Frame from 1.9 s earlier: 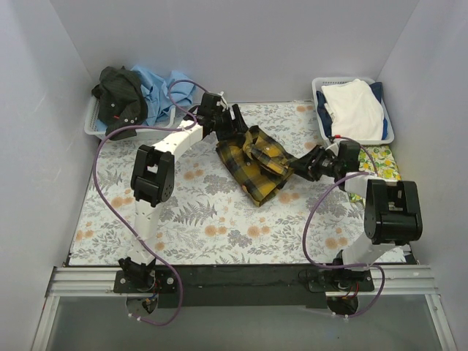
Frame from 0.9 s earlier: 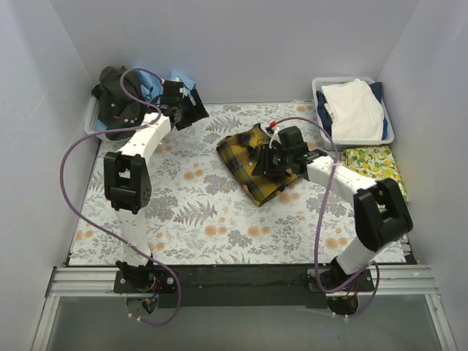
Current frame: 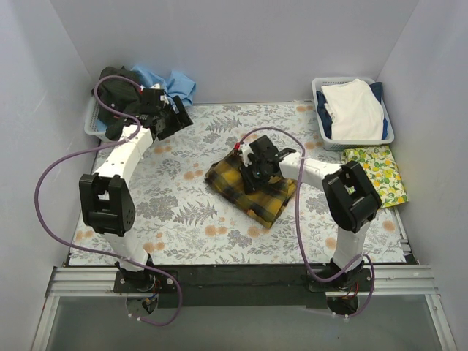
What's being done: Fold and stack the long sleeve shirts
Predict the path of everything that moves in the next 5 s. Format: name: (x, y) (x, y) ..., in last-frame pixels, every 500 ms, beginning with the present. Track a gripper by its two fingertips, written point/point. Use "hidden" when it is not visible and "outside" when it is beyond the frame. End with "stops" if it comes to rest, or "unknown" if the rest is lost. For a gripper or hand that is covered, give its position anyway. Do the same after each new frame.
yellow and black plaid shirt: (251, 188) (250, 204) stops
robot's left gripper: (174, 132)/(192, 123) (188, 159)/(206, 153) (213, 172)/(231, 171) (220, 176)/(235, 175) (225, 168)/(235, 167) (202, 168)/(217, 167) (212, 161)/(228, 160) (220, 210)/(233, 209) (208, 210)/(228, 209) (202, 207)/(221, 203) (219, 209)/(225, 204)
robot's right gripper: (245, 193)/(249, 190) (262, 194)/(273, 190) (271, 189)/(281, 189) (271, 186)/(280, 187) (273, 195)/(281, 195) (279, 195)/(287, 196) (275, 192)/(284, 192) (272, 226)/(279, 225) (274, 226)/(282, 226) (279, 224)/(286, 223) (280, 224)/(288, 223)

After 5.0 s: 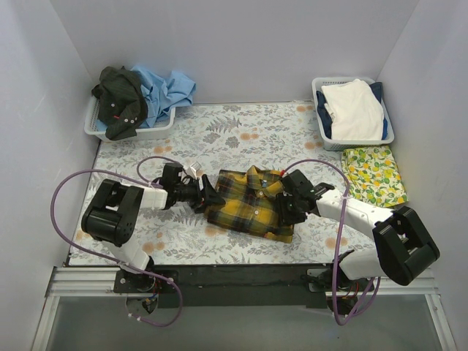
yellow and black plaid shirt: (252, 203) (253, 203) (235, 189) (200, 177) (190, 175) (190, 176) (183, 177) (163, 175) (154, 168) (150, 165) (148, 164)
robot's left gripper: (218, 209)/(225, 203) (220, 209)/(222, 208) (200, 195)/(201, 195) (155, 191)/(163, 188) (144, 162)/(165, 152) (189, 176)/(210, 170) (182, 190)/(203, 188) (152, 185)/(171, 182) (147, 166)/(169, 166) (183, 152)/(206, 148) (197, 164)/(217, 158)
robot's right gripper: (279, 224)/(287, 223) (276, 223)/(290, 221) (274, 195)/(293, 194) (270, 187)/(288, 186) (270, 187)/(288, 186) (273, 186)/(291, 185) (272, 188)/(289, 188) (270, 190)/(287, 190) (271, 190)/(287, 191) (268, 186)/(285, 186) (269, 191)/(285, 190)

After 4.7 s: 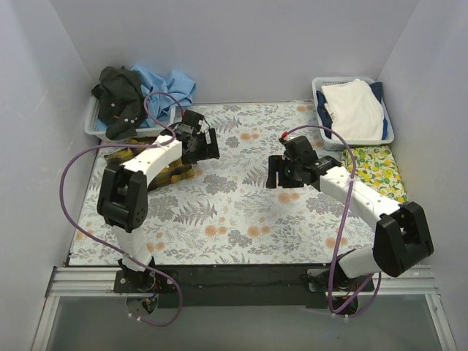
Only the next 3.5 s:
yellow and black plaid shirt: (148, 164) (148, 164) (146, 164) (140, 168) (137, 169) (136, 171) (134, 172) (132, 172)
robot's left gripper: (195, 162)/(217, 158) (196, 163)/(217, 157) (190, 175)/(210, 170) (172, 195)/(193, 188) (192, 187)/(213, 181) (188, 168)/(208, 161) (167, 167)/(186, 158) (170, 161)/(193, 152)
robot's right gripper: (267, 185)/(283, 184) (269, 192)/(285, 191) (269, 196)/(285, 195) (268, 197)/(283, 196) (270, 201)/(285, 200) (270, 201)/(285, 200) (270, 201)/(285, 201) (270, 196)/(285, 195)

